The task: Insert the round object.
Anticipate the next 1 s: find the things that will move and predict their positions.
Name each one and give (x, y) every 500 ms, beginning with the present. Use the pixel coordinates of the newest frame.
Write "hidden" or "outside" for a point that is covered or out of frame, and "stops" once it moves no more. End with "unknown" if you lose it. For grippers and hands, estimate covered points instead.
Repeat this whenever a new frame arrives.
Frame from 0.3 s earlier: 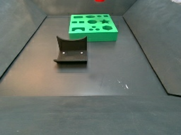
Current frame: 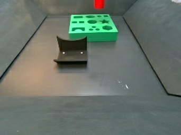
red cylinder peg: (99, 4) (98, 11) (95, 12)

